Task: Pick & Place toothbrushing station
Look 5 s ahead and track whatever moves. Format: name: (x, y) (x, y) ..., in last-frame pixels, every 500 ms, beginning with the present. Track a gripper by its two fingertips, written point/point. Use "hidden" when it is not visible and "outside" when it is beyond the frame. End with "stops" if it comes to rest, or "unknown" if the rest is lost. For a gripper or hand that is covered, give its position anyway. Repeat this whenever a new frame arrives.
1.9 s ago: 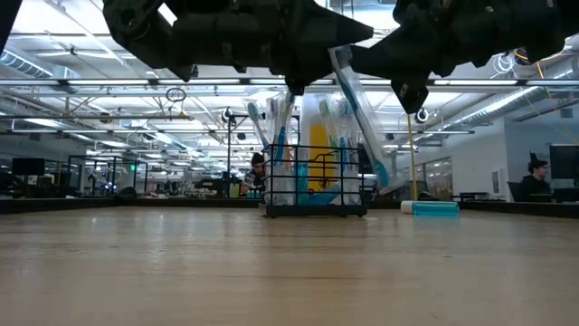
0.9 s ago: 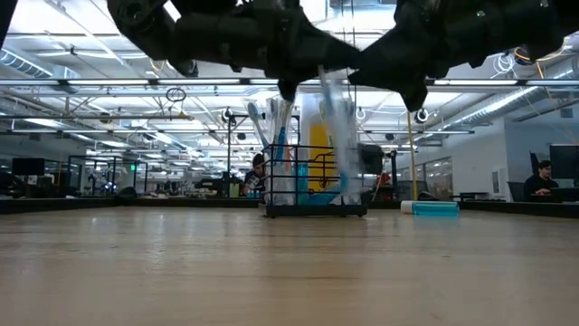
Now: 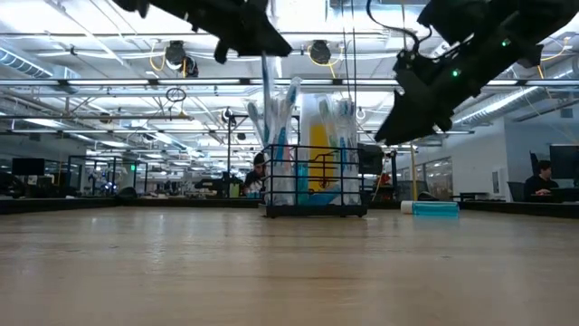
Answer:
packaged blue toothbrush: (269, 116) (273, 142) (274, 142) (280, 132) (288, 120) stops
small blue mouthwash bottle: (430, 208) (430, 208) (429, 208) (428, 206) (404, 155) (354, 78) (320, 48) (313, 49) (297, 36) (284, 12) (295, 47)
robot's left gripper: (288, 50)/(289, 48) (295, 97)/(298, 96) (290, 104)/(298, 101) (278, 67)/(290, 64) (278, 31)/(289, 21) (294, 14)/outside (298, 36)/(308, 14) (299, 35)/(303, 26) (288, 31)/(293, 22) outside (299, 38)/(301, 32)
robot's right gripper: (378, 134)/(388, 139) (404, 166)/(417, 164) (417, 200)/(430, 195) (424, 211)/(432, 208) (402, 162)/(408, 164) (348, 31)/(345, 41) (306, 44)/(310, 49) (306, 46)/(310, 50) (323, 56)/(329, 55) (352, 59)/(357, 61) (355, 65)/(359, 66)

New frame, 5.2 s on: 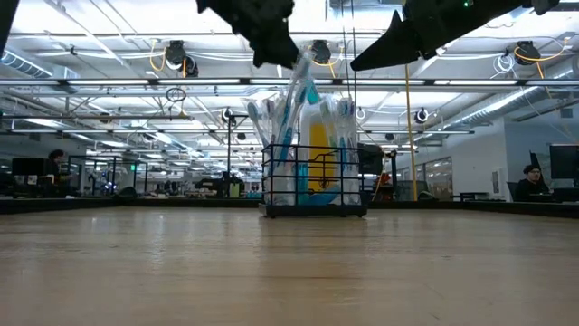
small blue mouthwash bottle: (303, 78) (299, 109) (304, 125) (308, 148) (308, 170) (305, 178) stops
robot's left gripper: (302, 68)/(304, 64) (294, 87)/(297, 83) (307, 113)/(310, 109) (310, 137)/(312, 135) (311, 145)/(314, 143) (311, 132)/(314, 129) (295, 44)/(297, 37) (255, 5)/outside (211, 5)/(211, 4) (176, 21)/(176, 20) (150, 34)/(150, 34)
robot's right gripper: (355, 65)/(359, 66) (356, 67)/(360, 68) (356, 67)/(360, 68) (356, 67)/(360, 68) (356, 67)/(360, 69) (356, 67)/(360, 69) (356, 67)/(360, 69) (374, 34)/(374, 39) (430, 25)/(430, 25) (489, 26)/(489, 26) (510, 41)/(509, 42)

